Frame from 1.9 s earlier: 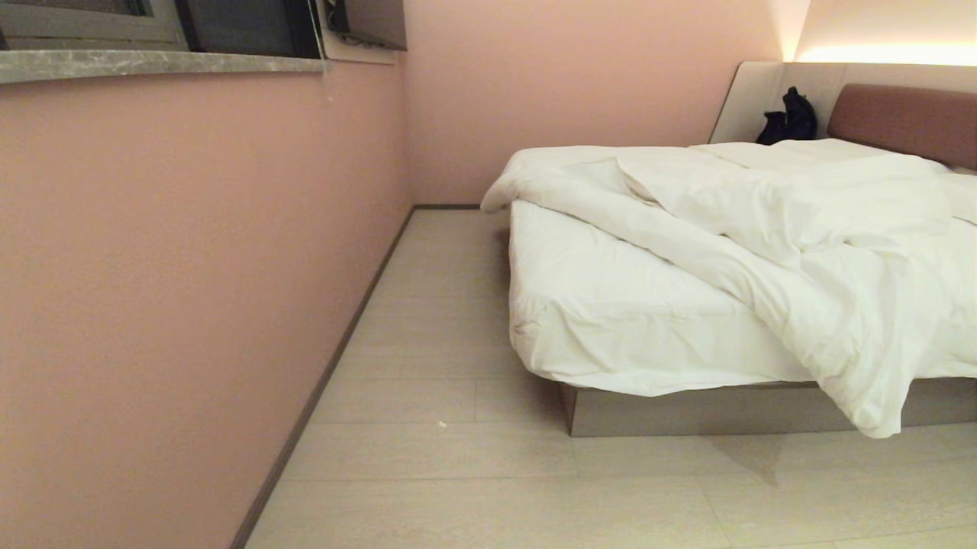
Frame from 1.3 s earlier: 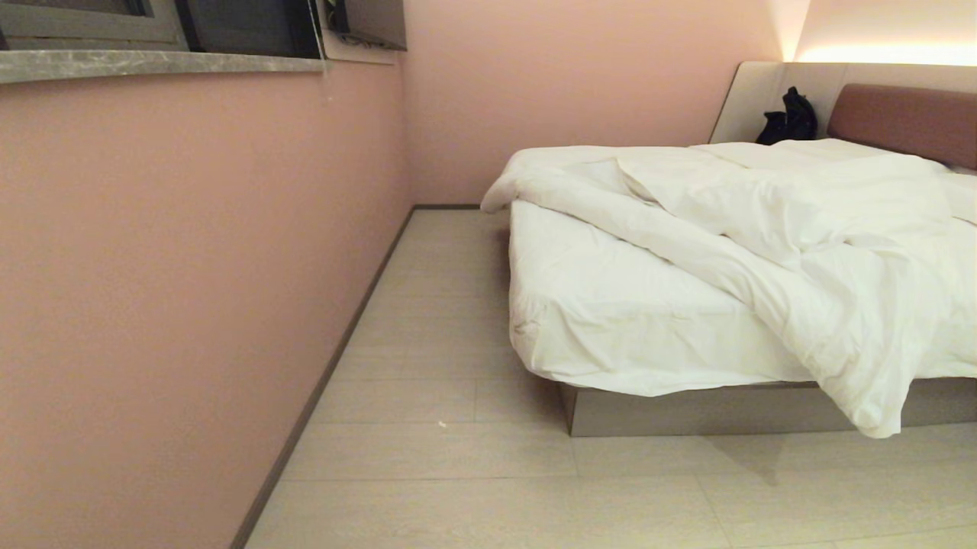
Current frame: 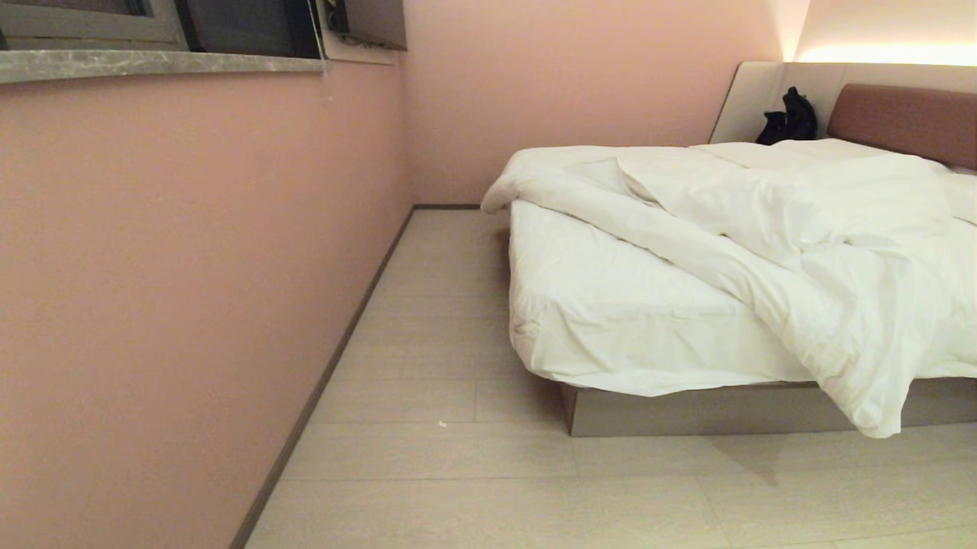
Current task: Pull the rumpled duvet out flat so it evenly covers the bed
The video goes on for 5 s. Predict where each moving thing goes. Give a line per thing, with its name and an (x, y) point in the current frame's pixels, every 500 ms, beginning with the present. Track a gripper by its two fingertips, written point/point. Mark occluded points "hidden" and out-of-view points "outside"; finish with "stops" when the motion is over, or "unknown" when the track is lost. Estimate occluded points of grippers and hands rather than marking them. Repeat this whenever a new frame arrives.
white duvet: (768, 232) (775, 237) (788, 246) (795, 253) (799, 257) (800, 259) (800, 259) (800, 259) (800, 262) (791, 271) (772, 284)

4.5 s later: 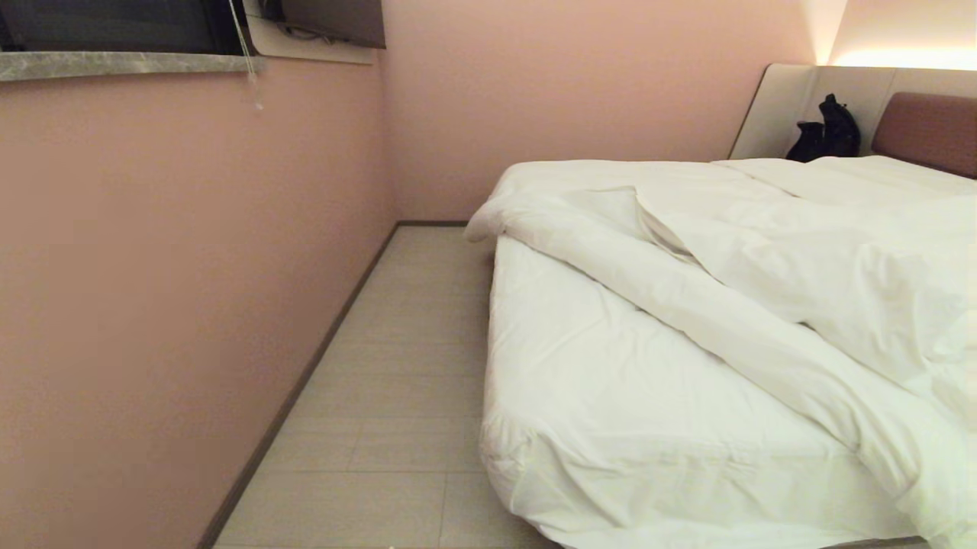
white duvet: (792, 270) (774, 283) (750, 294) (718, 300) (687, 305) (662, 307) (641, 308) stops

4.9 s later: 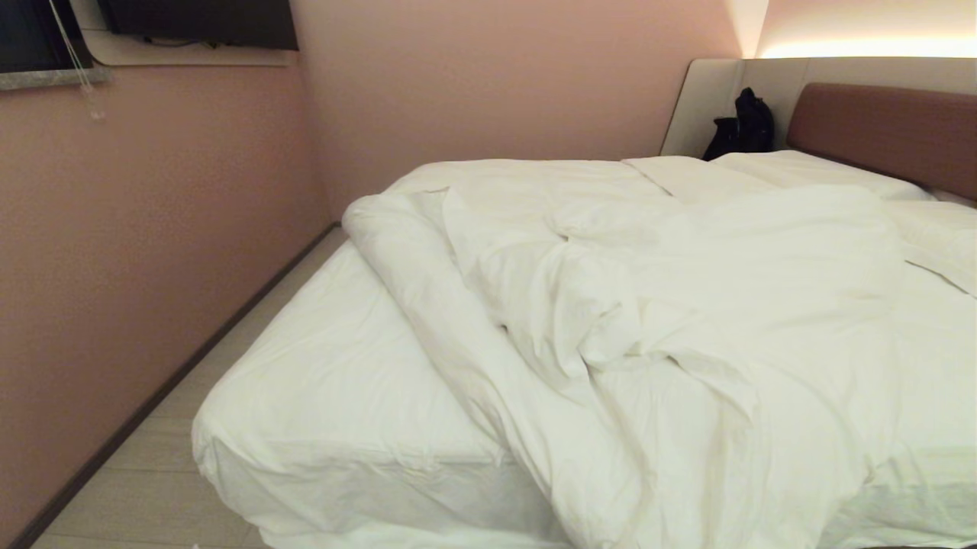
robot's left gripper: outside outside outside (46, 460)/(47, 459) (224, 344)/(226, 342) (318, 320)/(319, 318) (380, 324)/(382, 323) (426, 326)/(428, 326) (475, 331)/(476, 331) (507, 344)/(509, 344) (540, 367)/(542, 368)

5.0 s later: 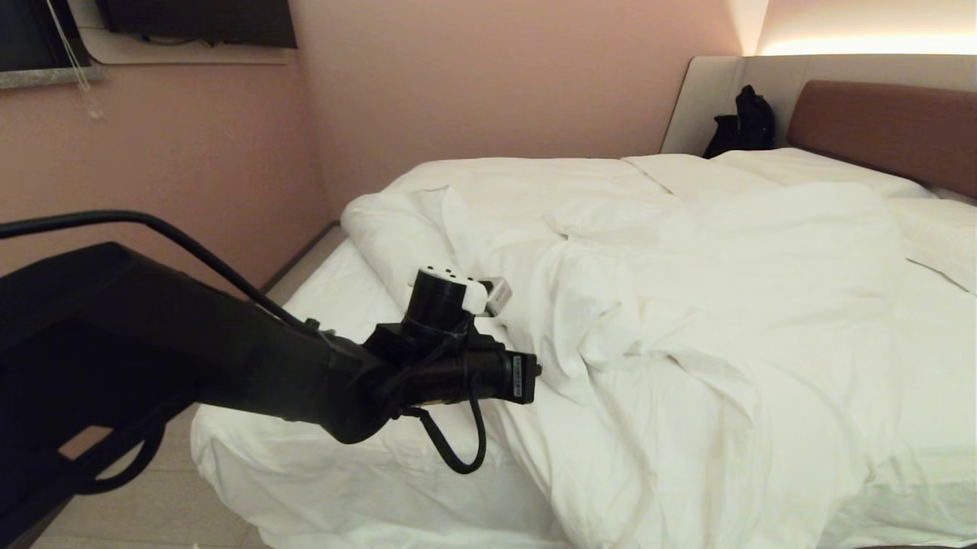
robot's left gripper: (540, 367)/(542, 368) (539, 369)/(562, 373) (527, 365)/(575, 379) (537, 362)/(596, 378) (539, 369)/(602, 383) (542, 369)/(604, 381) (542, 368)/(603, 379) (550, 368)/(590, 375) (565, 370)/(568, 370) (544, 366)/(547, 367) (471, 326)/(474, 326)

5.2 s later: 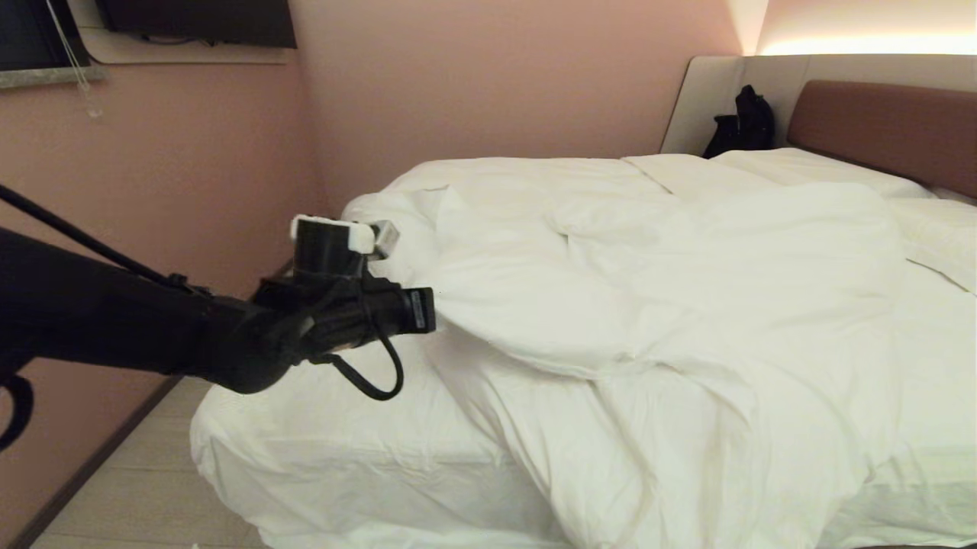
white duvet: (637, 311) (624, 313) (586, 323) (531, 337) (486, 357) (485, 372) (494, 379) (492, 379) (488, 376) (489, 377) (496, 380)
robot's left gripper: (435, 302)/(438, 301) (354, 249)/(357, 248) (226, 214)/(230, 213) (97, 204)/(101, 202) outside outside outside outside outside stops

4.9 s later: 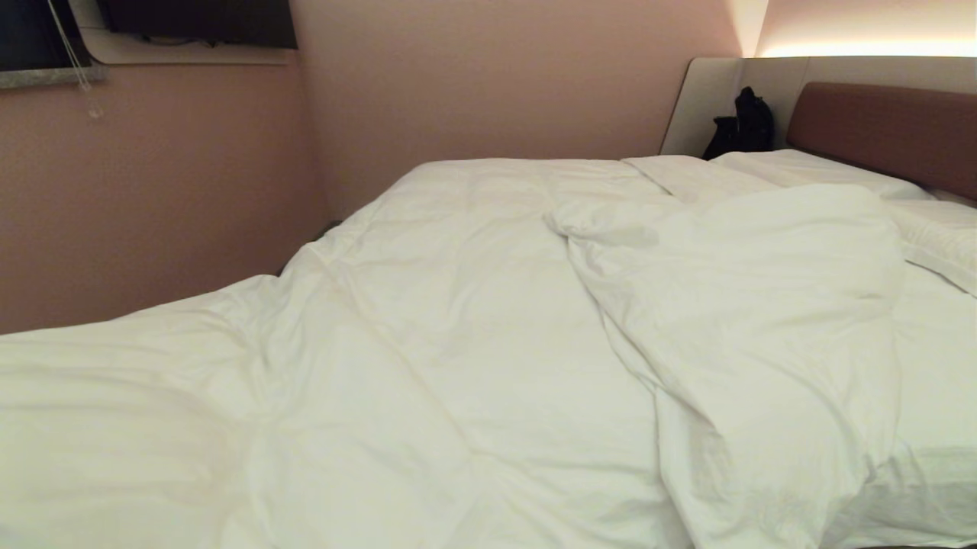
white duvet: (495, 380) (498, 380) (519, 380) (522, 380) (538, 374) stops
robot's left gripper: outside outside outside outside outside outside (31, 203)/(45, 189) (147, 261)/(149, 259) (206, 347)/(208, 346) (208, 378)/(209, 377) (208, 376)/(210, 375)

